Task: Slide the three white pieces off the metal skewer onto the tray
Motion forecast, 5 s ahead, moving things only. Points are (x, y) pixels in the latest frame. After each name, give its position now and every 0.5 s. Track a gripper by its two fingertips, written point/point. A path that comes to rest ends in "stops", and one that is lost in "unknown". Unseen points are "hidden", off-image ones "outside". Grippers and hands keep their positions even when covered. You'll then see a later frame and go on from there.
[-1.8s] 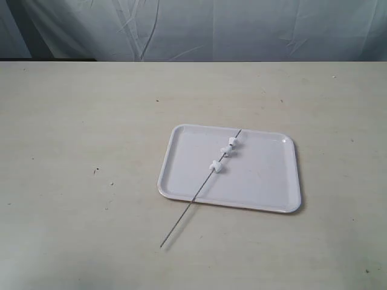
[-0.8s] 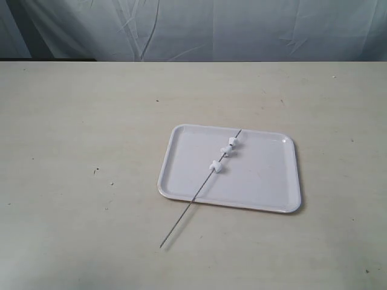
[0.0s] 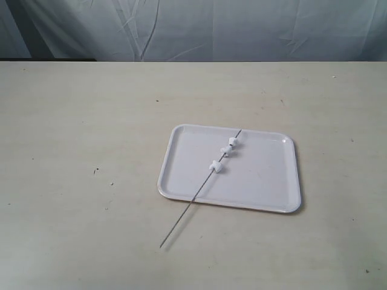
white soft piece: (233, 141) (233, 141) (233, 141) (233, 141) (233, 141) (233, 141) (233, 141) (233, 141) (233, 141) (231, 133) (229, 124)
white soft piece: (227, 150) (227, 150) (227, 150) (227, 150) (227, 150) (227, 150) (227, 150) (227, 150) (227, 150) (224, 142) (222, 134)
white soft piece: (216, 166) (216, 166) (216, 166) (216, 166) (216, 166) (216, 166) (216, 166) (216, 166) (216, 166) (214, 161) (212, 155)
robot's left gripper: outside outside (18, 163)/(18, 163) (71, 171)/(71, 171) (104, 176)/(104, 176) (156, 178)/(161, 179) (177, 198)/(183, 199) (183, 213)/(193, 216) (184, 219)/(193, 222) (191, 232)/(193, 232) (218, 205)/(219, 205)
robot's right gripper: outside outside outside (370, 148)/(372, 148) (320, 157)/(328, 157) (309, 165)/(317, 165) (298, 170)/(306, 170) (295, 171)/(303, 171) (293, 170)/(301, 170) (292, 168)/(300, 168) (254, 130)/(269, 138)

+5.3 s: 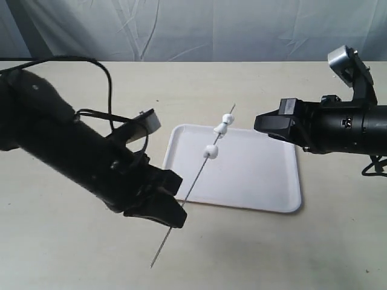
thin metal skewer: (193, 186) (192, 178) (189, 190) (184, 192) (181, 193) (180, 193) (181, 192) (180, 189) (180, 187) stops
white soft piece: (228, 119) (218, 90) (212, 106) (203, 110) (199, 111) (197, 112) (197, 111) (195, 106) (193, 101) (193, 102) (194, 97)
white soft piece: (221, 129) (211, 107) (205, 123) (197, 126) (193, 127) (192, 127) (192, 126) (190, 122) (188, 118) (189, 118) (190, 115)
white soft piece: (211, 152) (205, 137) (200, 154) (193, 155) (190, 155) (189, 156) (189, 155) (188, 151) (187, 146) (187, 145) (188, 141)
robot's left gripper: (185, 222)/(186, 222) (188, 237)/(189, 236) (188, 257)/(189, 257) (183, 249)/(184, 249) (184, 251)/(185, 251) (182, 248)/(183, 248) (185, 252)/(186, 251) (185, 251)/(185, 251) (187, 246)/(188, 245) stops
robot's right gripper: (252, 121)/(267, 130) (227, 116)/(236, 126) (217, 142)/(225, 153) (212, 115)/(218, 124) (205, 111)/(212, 121) (197, 105)/(204, 116) (194, 112)/(197, 116) (195, 113)/(196, 115) (193, 103)/(193, 104) (195, 105)/(195, 105) (196, 98)/(196, 98)

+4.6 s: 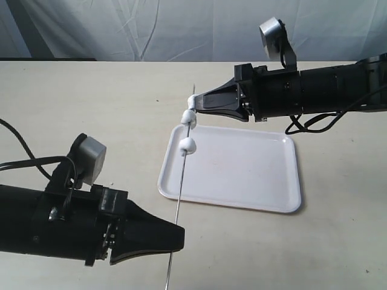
thin metal skewer: (181, 188) (181, 184) (182, 181) (182, 178) (182, 175) (182, 176) (182, 175) (181, 176) (179, 179) (178, 176) (176, 178)
white soft piece: (193, 102) (195, 96) (196, 91) (198, 88) (198, 84) (198, 84) (199, 72) (212, 77) (234, 100) (231, 107) (239, 152)
white soft piece: (189, 118) (190, 114) (191, 109) (193, 107) (192, 105) (193, 106) (193, 102) (193, 102) (194, 110) (191, 108) (189, 111)
white soft piece: (187, 146) (189, 140) (190, 134) (192, 131) (190, 129) (191, 130) (191, 127) (191, 129) (190, 136) (188, 134) (186, 136)
robot's left gripper: (188, 244)/(189, 243) (188, 243)/(188, 242) (188, 241)/(188, 241) (188, 241)/(188, 241) (185, 240)/(186, 239) (184, 244)/(185, 243) (185, 242)/(186, 242) (184, 278)/(184, 278) (172, 260)/(173, 260) (176, 247)/(177, 247) (173, 250)/(173, 250)
robot's right gripper: (195, 103)/(195, 104) (197, 98)/(197, 98) (199, 88)/(199, 88) (202, 87)/(203, 88) (201, 83)/(201, 84) (201, 83)/(202, 83) (200, 72)/(201, 72) (216, 49)/(216, 50) (243, 97)/(244, 97) (226, 105)/(242, 112) (247, 154)/(267, 155)

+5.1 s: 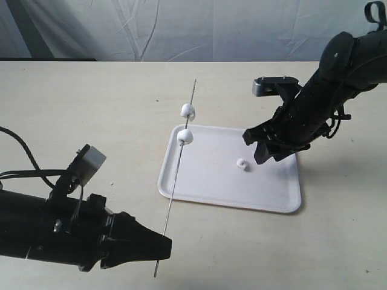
thin metal skewer: (175, 178) (175, 180) (180, 184) (178, 155) (174, 132) (172, 132) (172, 132) (173, 131) (174, 131) (174, 128) (175, 124)
white soft piece: (242, 164) (240, 159) stops
white soft piece: (188, 112) (185, 115) (190, 116) (189, 85) (184, 64) (181, 64) (181, 63) (182, 61) (183, 60) (181, 54) (181, 51)
white soft piece: (185, 137) (183, 138) (189, 139) (187, 109) (183, 87) (180, 88) (180, 87) (181, 86) (182, 85) (180, 81) (180, 78)
robot's left gripper: (173, 249)/(174, 249) (175, 242)/(176, 241) (184, 252)/(185, 252) (181, 212)/(182, 211) (178, 203)/(178, 203) (176, 200)/(176, 200) (177, 202)/(178, 202) (178, 204)/(178, 203) (178, 204)/(178, 203) (182, 203)/(183, 202) (183, 198)/(183, 197)
robot's right gripper: (256, 161)/(275, 159) (218, 142)/(236, 143) (196, 100)/(209, 109) (215, 66)/(224, 80) (202, 66)/(210, 80) (190, 60)/(198, 75) (182, 61)/(189, 74) (184, 64)/(188, 71) (185, 65)/(186, 68) (182, 56)/(183, 58) (183, 52)/(184, 53)

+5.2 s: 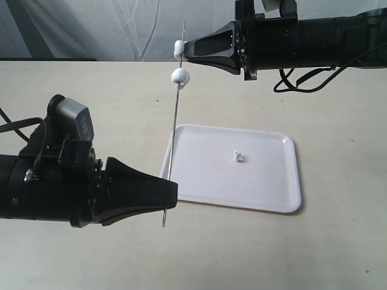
thin metal skewer: (175, 123) (177, 131) (180, 140) (180, 145) (176, 143) (176, 144) (176, 143) (174, 140) (173, 136) (174, 117) (172, 116)
white soft piece: (181, 50) (191, 43) (202, 35) (216, 47) (234, 115) (236, 137) hidden hidden (244, 138) stops
white soft piece: (180, 77) (185, 85) (189, 93) (191, 99) (184, 100) (185, 101) (185, 100) (182, 98) (179, 95) (177, 78) (175, 78)
robot's left gripper: (183, 197)/(183, 196) (182, 195)/(183, 194) (182, 204)/(182, 203) (182, 215)/(182, 214) (179, 209)/(179, 208) (179, 209)/(179, 208) (178, 207)/(179, 206) (177, 202)/(177, 201) (178, 200)/(179, 199) (180, 180)/(181, 179) (179, 178)/(180, 177)
robot's right gripper: (183, 52)/(184, 53) (187, 52)/(188, 53) (194, 41)/(195, 42) (215, 47)/(215, 48) (230, 124)/(250, 127) (239, 141)/(255, 140) (219, 145)/(234, 145) (195, 84)/(205, 96) (182, 74)/(192, 87) (177, 76)/(187, 88) (168, 81)/(177, 92)

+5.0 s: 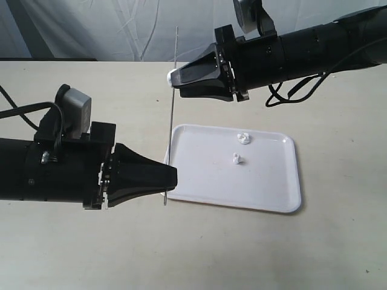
thin metal skewer: (172, 116) (173, 120) (173, 124) (179, 140) (180, 141) (184, 150) (189, 154) (182, 104) (190, 97) (194, 103) (189, 103)
white soft piece: (175, 78) (172, 79) (169, 81) (171, 76) (172, 71) (175, 68) (178, 68) (190, 25) (196, 30) (197, 37) (193, 34)
robot's left gripper: (179, 178)/(180, 177) (180, 178)/(181, 177) (189, 185)/(190, 184) (206, 207)/(206, 206) (201, 215)/(202, 215) (211, 233)/(211, 232) (217, 248)/(217, 247) (222, 289)/(222, 289) outside (184, 212)/(188, 212) (142, 163)/(162, 170)
robot's right gripper: (168, 81)/(177, 92) (171, 85)/(173, 88) (169, 85)/(170, 86) (172, 81)/(172, 82) (174, 73)/(174, 74) (179, 71)/(179, 71) (182, 69)/(183, 70) (187, 32)/(187, 32) (195, 38)/(196, 38) (205, 47)/(205, 47) (194, 39)/(194, 39)

